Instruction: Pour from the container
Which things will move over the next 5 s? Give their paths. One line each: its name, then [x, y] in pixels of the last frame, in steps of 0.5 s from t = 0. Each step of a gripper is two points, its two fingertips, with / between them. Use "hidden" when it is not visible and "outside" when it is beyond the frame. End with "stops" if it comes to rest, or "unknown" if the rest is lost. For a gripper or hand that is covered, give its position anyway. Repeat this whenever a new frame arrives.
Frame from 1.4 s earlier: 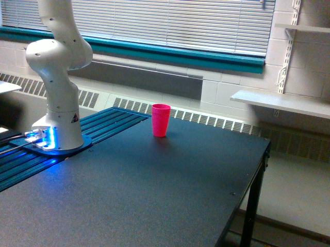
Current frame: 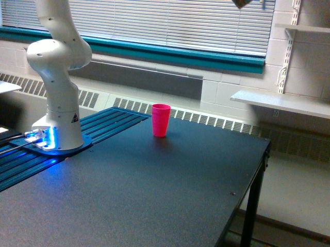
clear plastic cup: [246, 0] [231, 9] [216, 17] [211, 25] [221, 32] [231, 38] [233, 42] [224, 41] [215, 40] [206, 43] [198, 48]
brown almond: [241, 2] [225, 15] [209, 27] [203, 37] [213, 43] [223, 49] [226, 52] [217, 51] [208, 49] [199, 52] [192, 56]
brown almond: [241, 2] [225, 15] [209, 27] [203, 37] [213, 43] [223, 49] [226, 52] [217, 51] [208, 49] [199, 52] [192, 56]
gripper: outside outside [205, 13]/[206, 14] [205, 46]/[206, 46] [207, 43]/[207, 43] [225, 47]/[225, 47] [236, 40]/[236, 40] [223, 49]/[222, 49] [211, 48]/[211, 48] [203, 51]/[203, 52] [192, 65]/[192, 65]

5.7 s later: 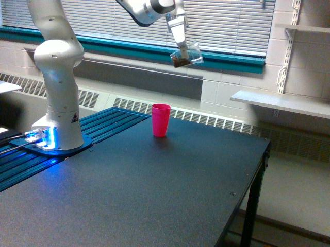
clear plastic cup: [187, 55] [169, 57] [155, 61] [144, 69] [145, 75] [145, 80] [143, 83] [141, 86] [144, 91] [150, 93] [153, 90]
brown almond: [180, 62] [163, 64] [149, 69] [138, 77] [139, 82] [140, 87] [138, 90] [136, 93] [140, 98] [145, 99] [148, 96]
brown almond: [180, 62] [163, 64] [149, 69] [138, 77] [139, 82] [140, 87] [138, 90] [136, 93] [140, 98] [145, 99] [148, 96]
gripper: [184, 60]/[184, 60] [167, 60]/[168, 60] [153, 67]/[153, 67] [143, 74]/[143, 74] [145, 78]/[146, 77] [145, 84]/[145, 84] [140, 88]/[141, 87] [140, 90]/[141, 90] [144, 95]/[145, 95] [149, 96]/[149, 96] [152, 94]/[152, 93]

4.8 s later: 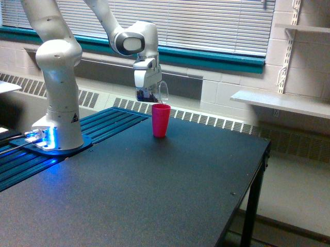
clear plastic cup: [152, 92] [154, 86] [154, 84] [151, 85] [148, 86] [146, 88] [146, 89] [146, 90] [147, 92] stops
brown almond: [147, 98] [149, 93] [149, 91] [145, 91] [143, 92] [142, 94] [141, 95] [143, 96] [145, 97] stops
brown almond: [147, 98] [149, 93] [149, 91] [145, 91] [143, 92] [142, 94] [141, 95] [142, 96] [144, 97] stops
gripper: [151, 95]/[152, 94] [153, 90]/[154, 90] [152, 88]/[153, 87] [149, 89]/[149, 88] [147, 89]/[147, 89] [144, 91]/[145, 91] [144, 92]/[144, 92] [145, 92]/[146, 92] [146, 94]/[146, 93] stops

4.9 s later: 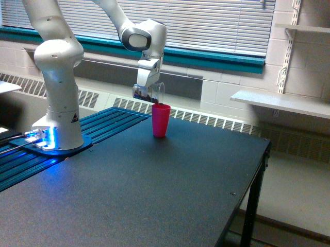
clear plastic cup: [149, 93] [148, 93] [148, 93] [149, 93] [150, 93] [151, 94] [153, 94] [155, 94] [156, 92] [158, 92] [159, 90]
brown almond: [146, 98] [146, 99] [145, 99] [146, 99] [148, 100] [149, 100] [151, 100] [156, 102] [163, 103] [180, 131] [191, 137]
brown almond: [145, 98] [145, 98] [144, 98] [145, 99] [147, 99] [148, 100] [150, 100] [154, 101] [160, 102] [174, 122] [202, 132]
gripper: [147, 94]/[148, 94] [147, 94]/[148, 94] [146, 95]/[147, 95] [147, 95]/[148, 94] [149, 95]/[149, 95] [150, 96]/[150, 95] [152, 96]/[152, 95] [154, 96]/[154, 95] [155, 94]/[155, 94] [156, 93]/[156, 92] [156, 92]/[157, 92]

